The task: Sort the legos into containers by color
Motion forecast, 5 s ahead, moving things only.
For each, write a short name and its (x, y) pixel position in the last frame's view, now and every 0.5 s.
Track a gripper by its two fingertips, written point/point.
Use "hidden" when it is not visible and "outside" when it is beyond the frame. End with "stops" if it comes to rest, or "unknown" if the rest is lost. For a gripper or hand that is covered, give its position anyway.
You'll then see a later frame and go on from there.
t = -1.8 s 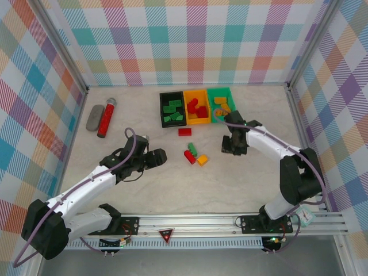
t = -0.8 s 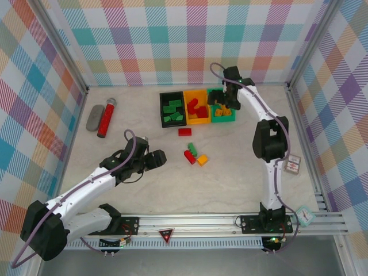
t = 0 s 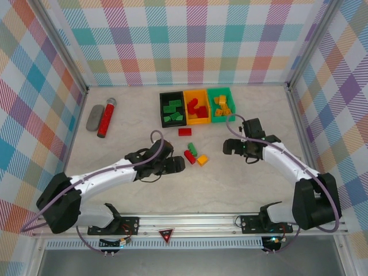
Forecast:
red lego brick: (190, 156) hidden hidden hidden hidden hidden hidden hidden hidden (195, 113) (195, 113)
robot's left gripper: (167, 167)/(182, 165) (181, 165)/(195, 164) (186, 161)/(199, 159) (182, 161)/(194, 159) (181, 160)/(190, 158) (182, 160)/(186, 160) (186, 144)/(190, 143) (195, 113)/(199, 112) (191, 109)/(200, 107) (177, 125)/(190, 124) (174, 131)/(190, 130)
robot's right gripper: (227, 149)/(246, 151) (227, 156)/(246, 159) (226, 153)/(245, 155) stops

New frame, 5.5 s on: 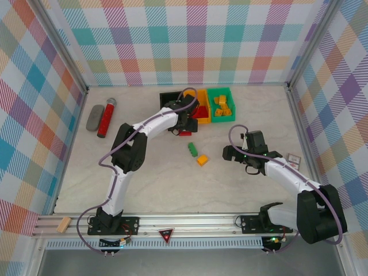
red lego brick: (185, 132) (185, 132) (185, 132) hidden hidden (200, 115) (200, 140) (198, 143) (197, 143) (192, 145) (190, 145)
robot's left gripper: (176, 128)/(192, 129) (177, 133)/(190, 134) (177, 136)/(189, 137) (184, 126)/(196, 126) (194, 100)/(207, 100) (190, 101)/(205, 100) (185, 111)/(201, 110) (173, 127)/(188, 125) (157, 145)/(172, 143) (150, 152)/(166, 149) (150, 152)/(166, 150)
robot's right gripper: (226, 153)/(244, 156) (226, 153)/(244, 156) (226, 153)/(244, 156) (226, 153)/(244, 156) (226, 154)/(244, 156) (226, 154)/(244, 156) (226, 154)/(244, 156) (213, 152)/(230, 154) (201, 145)/(217, 142) (191, 144)/(206, 139) (184, 145)/(197, 141)

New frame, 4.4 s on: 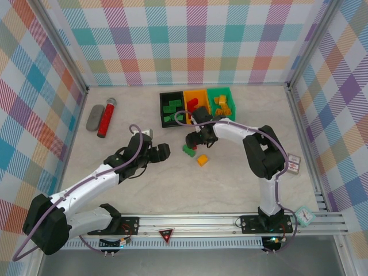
red lego brick: (193, 145) (191, 145) (189, 144) (189, 138) hidden hidden (202, 103) stops
robot's left gripper: (150, 151)/(166, 149) (150, 152)/(166, 150) (148, 154)/(164, 151) (148, 154)/(164, 151) (148, 154)/(164, 152) (147, 155)/(164, 152) (150, 155)/(166, 152) (150, 159)/(166, 156) stops
robot's right gripper: (191, 144)/(206, 139) (185, 145)/(198, 141) (184, 145)/(192, 143) (186, 144)/(190, 143) (194, 104)/(198, 104) (192, 100)/(200, 100) (199, 111)/(210, 111) (200, 160)/(211, 157) (199, 162)/(210, 159) (198, 162)/(205, 160) (198, 157)/(205, 155)

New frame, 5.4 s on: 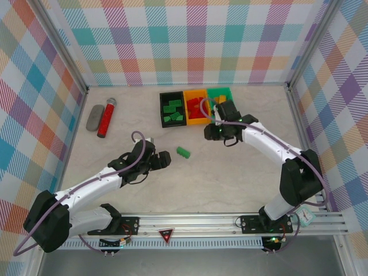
green lego brick: (183, 152) (183, 152) (183, 152) (183, 152) (183, 153) (182, 154) hidden hidden (168, 111) stops
robot's left gripper: (152, 161)/(167, 158) (154, 163)/(170, 160) (163, 161)/(178, 158) (172, 155)/(188, 150) (177, 156)/(190, 149) (181, 156)/(184, 154) (174, 142)/(176, 141) (165, 103)/(169, 103) (163, 105)/(177, 102) (141, 128)/(156, 123) (111, 145)/(132, 137)
robot's right gripper: (207, 134)/(215, 134) (222, 103)/(230, 104) (214, 93)/(224, 95) (218, 107)/(230, 110) (223, 141)/(236, 143) (225, 154)/(238, 156) (227, 154)/(239, 156) (227, 154)/(239, 156) (227, 154)/(239, 156) (227, 154)/(240, 156) (231, 128)/(247, 131)

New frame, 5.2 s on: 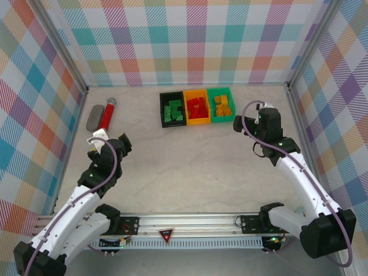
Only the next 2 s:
robot's left gripper: (98, 147)/(119, 137) (99, 150)/(120, 143) (108, 144)/(128, 139) (112, 136)/(132, 133) (113, 137)/(132, 134)
robot's right gripper: (239, 120)/(260, 124) (245, 131)/(266, 132) (244, 134)/(264, 134) (243, 133)/(262, 133) (241, 134)/(259, 133)

